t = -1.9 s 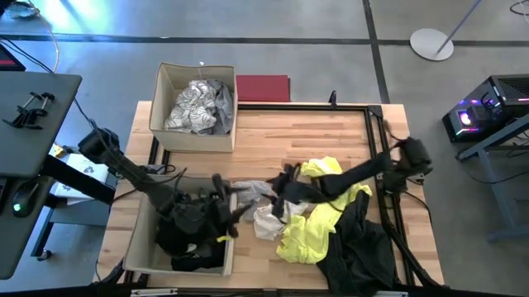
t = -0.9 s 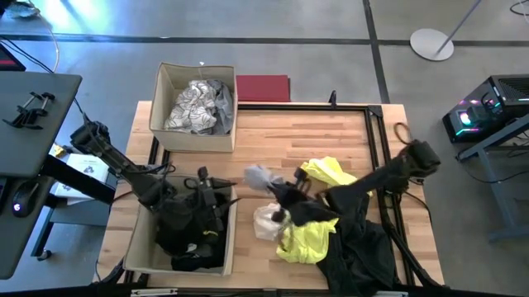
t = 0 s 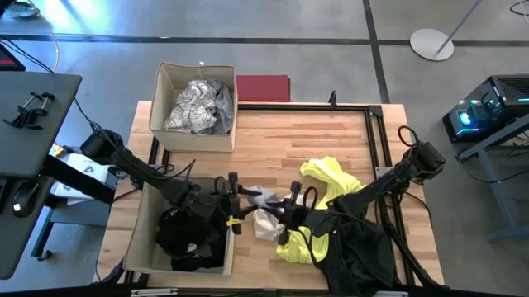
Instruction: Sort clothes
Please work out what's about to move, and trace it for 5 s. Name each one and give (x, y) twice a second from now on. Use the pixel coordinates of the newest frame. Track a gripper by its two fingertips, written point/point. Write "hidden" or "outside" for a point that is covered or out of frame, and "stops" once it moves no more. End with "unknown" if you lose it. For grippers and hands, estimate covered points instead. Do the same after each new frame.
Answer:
grey cloth: (262, 198) (241, 161) (221, 124) (209, 110) (204, 110) (198, 108) (199, 113) stops
robot's left gripper: (263, 193)/(263, 204) (265, 187)/(265, 189) (228, 106)/(228, 106) (199, 105)/(199, 106) (194, 102)/(200, 107) (196, 82)/(205, 90) (198, 115)/(202, 118) (197, 92)/(200, 94) (247, 122)/(248, 127) (281, 187)/(280, 191) (271, 213)/(268, 219)
robot's right gripper: (263, 206)/(263, 206) (282, 204)/(286, 196) (301, 212)/(305, 203) stops

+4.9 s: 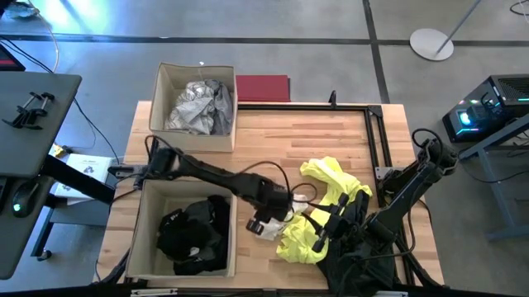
white cloth: (277, 216) (278, 216) (282, 214) (285, 146) (206, 102) (198, 110) (195, 115) (194, 113) (193, 112) (191, 111) (189, 109)
robot's left gripper: (272, 213)/(270, 217) (270, 209)/(267, 218) (275, 210)/(275, 211) (269, 132)/(269, 132) (202, 73)/(202, 73) (183, 76)/(183, 76) (195, 110)/(195, 110) (186, 89)/(192, 95) (212, 116)/(215, 121) (201, 114)/(204, 117) (195, 87)/(198, 89)

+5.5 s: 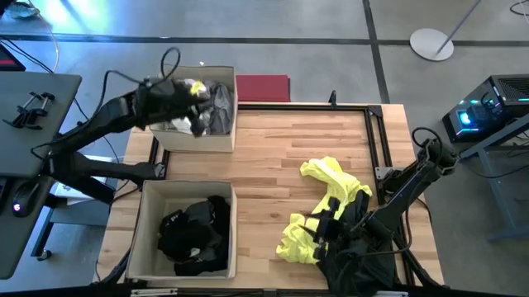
yellow garment: (319, 212) (319, 212) (322, 196) (316, 186) (307, 179) (299, 178) (294, 180) (285, 163) (216, 85) (202, 98) (202, 110)
black garment: (356, 246) (356, 246) (350, 243) (347, 240) (344, 236) stops
robot's left gripper: (210, 99)/(212, 102) (241, 152)/(241, 157) (263, 190)/(262, 195) (278, 195)/(278, 200) (291, 182)/(291, 193) (293, 178)/(293, 195) (293, 190)/(293, 194) (279, 159)/(280, 161) (198, 72)/(201, 74) (195, 84)/(197, 86) (201, 113)/(203, 115)
robot's right gripper: (300, 224)/(303, 215) (307, 232)/(310, 219) (303, 216)/(303, 214) (317, 176)/(317, 176) (302, 175)/(302, 175) (283, 191)/(283, 191) (279, 187)/(281, 182) (302, 213)/(305, 197) (314, 224)/(317, 208) (311, 217)/(315, 203) (311, 218)/(315, 203)

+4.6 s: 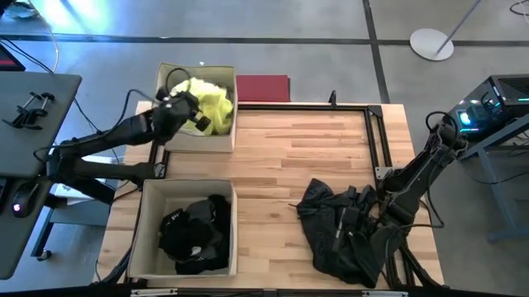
black garment: (343, 234) (343, 234) (343, 234) (343, 234) (343, 234) (341, 236) (335, 231) (319, 216) (300, 200) (289, 197) (299, 184)
robot's left gripper: (195, 93)/(197, 94) (202, 112)/(204, 114) (196, 95)/(207, 103) (190, 97)/(201, 106) (218, 144)/(216, 156) (234, 180)/(233, 195) (250, 189)/(248, 204) (257, 199)/(256, 213) (276, 174)/(277, 192) (285, 164)/(283, 187) (298, 170)/(294, 188)
robot's right gripper: (311, 217)/(315, 203) (311, 218)/(315, 204) (311, 219)/(315, 205) (312, 218)/(316, 204) (332, 223)/(337, 212) (339, 216)/(347, 203) (328, 231)/(331, 222) (312, 194)/(312, 194) (303, 174)/(304, 174) (289, 175)/(289, 174) (277, 168)/(277, 167)

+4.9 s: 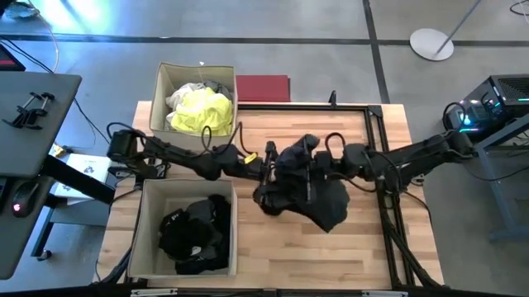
black garment: (300, 185) (294, 183) (266, 157) (214, 198) (189, 218) (183, 225) (183, 226) (185, 224) (187, 226) (189, 230) (191, 231)
robot's left gripper: (297, 167)/(293, 188) (294, 174)/(294, 176) (247, 152)/(247, 152) (200, 210)/(200, 210) (188, 223)/(188, 223) (192, 228)/(192, 228) (208, 221)/(208, 222) (203, 214)/(203, 222) (181, 225)/(182, 229) (187, 248)/(187, 248) (205, 226)/(205, 226)
robot's right gripper: (278, 168)/(278, 167) (292, 181)/(290, 167) (327, 218)/(321, 198) (309, 240)/(307, 222) (313, 252)/(311, 233) (309, 256)/(307, 238) (309, 256)/(307, 238) (309, 256)/(307, 238) (309, 255)/(307, 237) (308, 254)/(306, 236) (302, 237)/(303, 219)

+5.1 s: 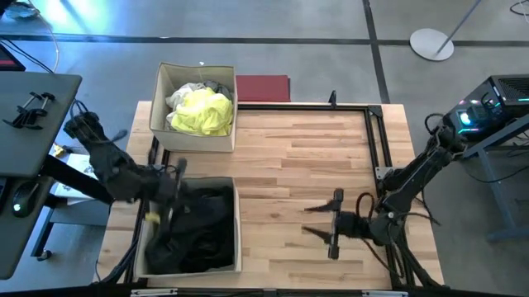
robot's left gripper: (209, 204)/(209, 204) (208, 154)/(208, 154) (223, 145)/(223, 145) (212, 144)/(212, 144) (211, 155)/(211, 155) (213, 158)/(213, 158) (205, 172)/(205, 172) (201, 161)/(201, 161) (200, 137)/(200, 137) (199, 135)/(199, 135) (210, 158)/(210, 158)
robot's right gripper: (302, 229)/(304, 213) (320, 180)/(322, 175) (325, 183)/(325, 182) (319, 168)/(319, 168) (333, 150)/(333, 150) (342, 158)/(342, 158) (341, 159)/(341, 159) (336, 167)/(336, 167) stops

